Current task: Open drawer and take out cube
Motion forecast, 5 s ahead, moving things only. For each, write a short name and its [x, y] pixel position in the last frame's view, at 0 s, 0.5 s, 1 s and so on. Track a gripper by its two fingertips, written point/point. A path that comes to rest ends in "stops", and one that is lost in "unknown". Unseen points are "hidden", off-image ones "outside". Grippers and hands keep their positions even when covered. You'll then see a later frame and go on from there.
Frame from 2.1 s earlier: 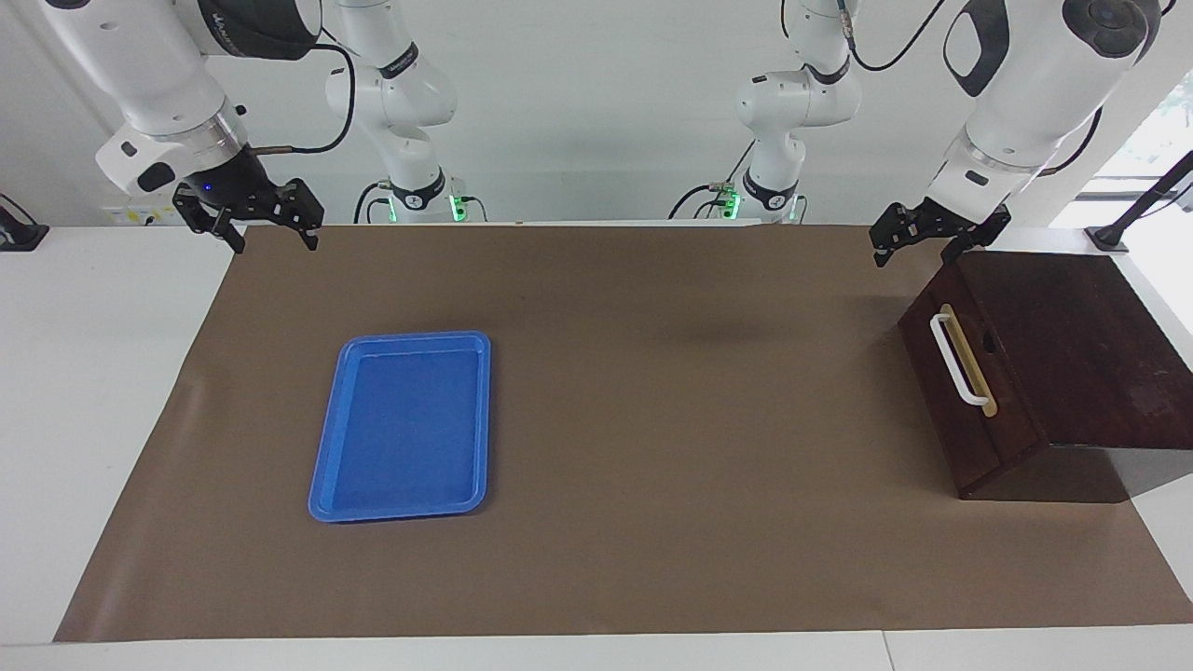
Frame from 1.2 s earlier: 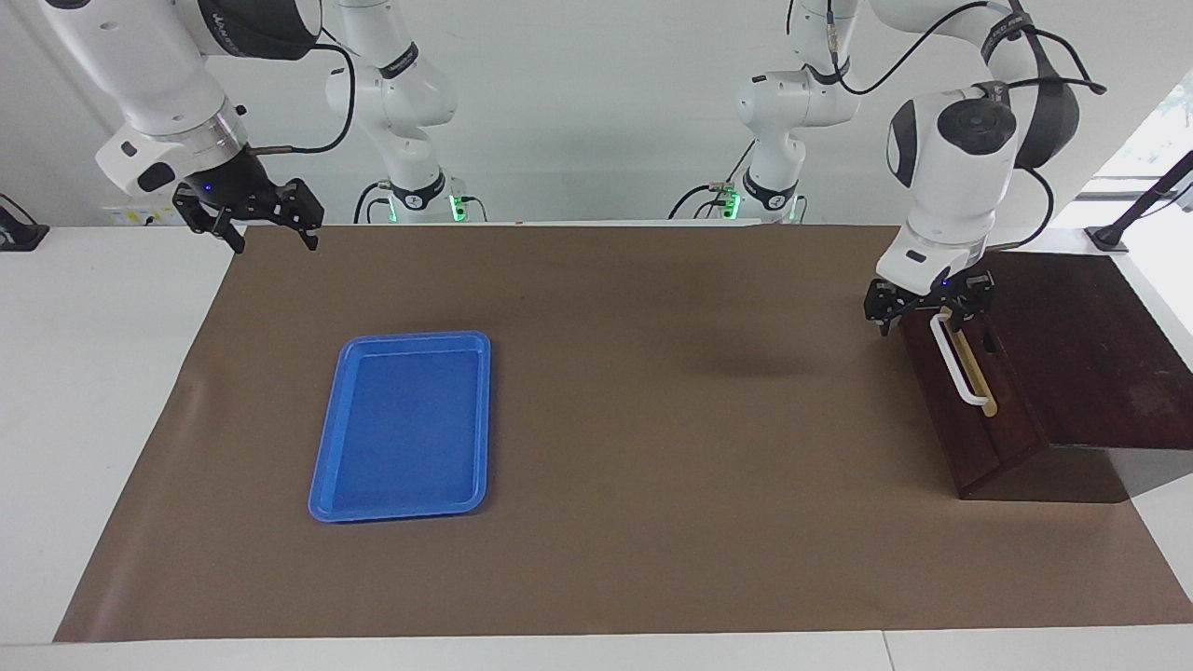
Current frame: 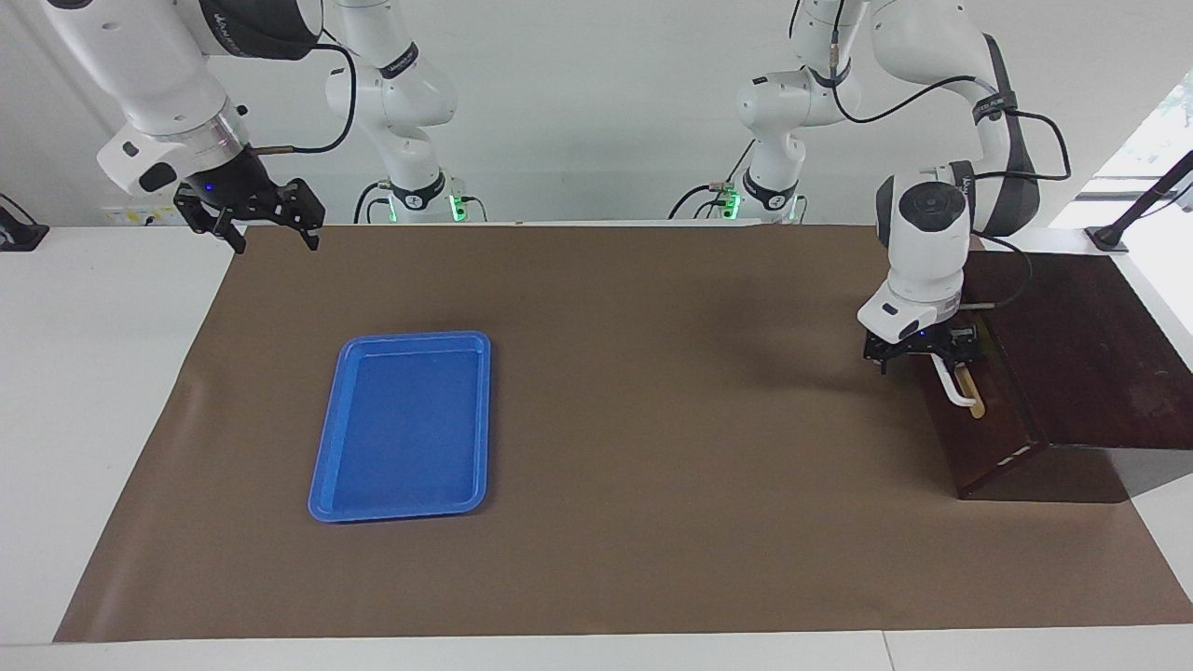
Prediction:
yellow cube: hidden [937, 326] [913, 324] [908, 324] [908, 324] [908, 324] [908, 324] [910, 323] [932, 310] [851, 304] [736, 308]
wooden drawer with white handle: [1020, 365] [966, 365] [943, 365] stops
robot's left gripper: [888, 371]/[949, 372] [824, 373]/[882, 371] [797, 369]/[854, 367] [816, 340]/[877, 329] [927, 330]/[958, 292] [950, 343]/[943, 298] [936, 340]/[922, 296] [923, 341]/[912, 307] [948, 333]/[936, 306] [879, 322]/[866, 294] [735, 320]/[722, 294]
robot's right gripper: [243, 248]/[312, 245] [243, 248]/[312, 245] [243, 248]/[311, 245] [243, 248]/[311, 245] [237, 247]/[305, 245] [235, 247]/[303, 245] [236, 247]/[304, 245] [240, 245]/[307, 243] [274, 242]/[337, 248] [332, 236]/[382, 255] [413, 248]/[447, 277]

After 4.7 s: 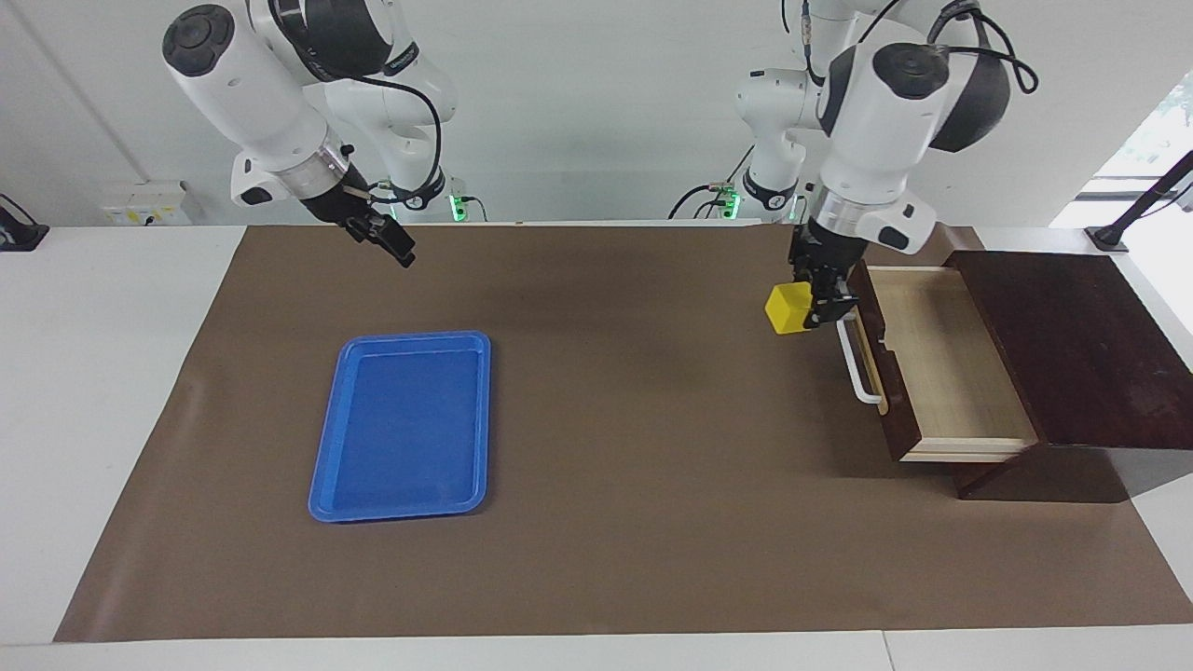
yellow cube: [790, 308] [702, 308] [672, 310] [670, 314] stops
robot's left gripper: [810, 325]/[796, 298] [706, 321]/[694, 296] [687, 332]/[677, 306] [687, 331]/[677, 306] [687, 332]/[677, 306] [686, 333]/[676, 307] [686, 333]/[676, 308] [685, 334]/[676, 308] [684, 335]/[675, 309] [683, 336]/[673, 307] [694, 342]/[680, 298]
robot's right gripper: [365, 239]/[409, 262] [454, 259]/[483, 293] [542, 282]/[561, 322] [590, 294]/[602, 337] [634, 304]/[647, 345] [657, 305]/[670, 347] [657, 306]/[669, 348] [660, 311]/[670, 345] stops

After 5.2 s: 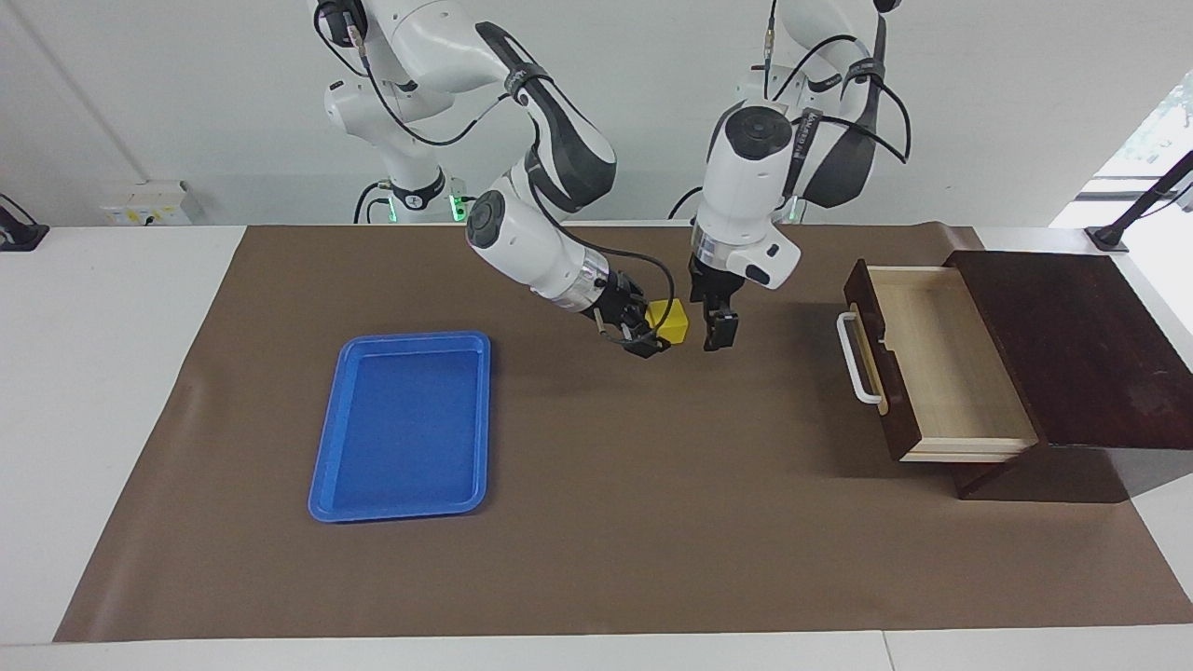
yellow cube: [667, 322] [565, 359] [465, 380] [432, 391] [415, 395] stops
wooden drawer with white handle: [939, 365] [940, 365] [948, 365] [1004, 365] [1029, 365] stops
robot's left gripper: [715, 350]/[699, 305] [817, 376]/[803, 329] [890, 383]/[875, 335] [951, 379]/[937, 332] [974, 374]/[964, 328] [906, 323]/[924, 281] [866, 286]/[918, 268] [853, 286]/[910, 276] [849, 285]/[907, 276] [852, 273]/[912, 266] [861, 268]/[921, 261]
robot's right gripper: [656, 323]/[664, 349] [561, 360]/[565, 388] [468, 379]/[471, 407] [430, 389]/[432, 416] [416, 393]/[416, 420] [415, 392]/[416, 418] [413, 380]/[416, 423] [413, 373]/[417, 416] [391, 316]/[399, 356] [349, 282]/[390, 304] [287, 268]/[352, 266]

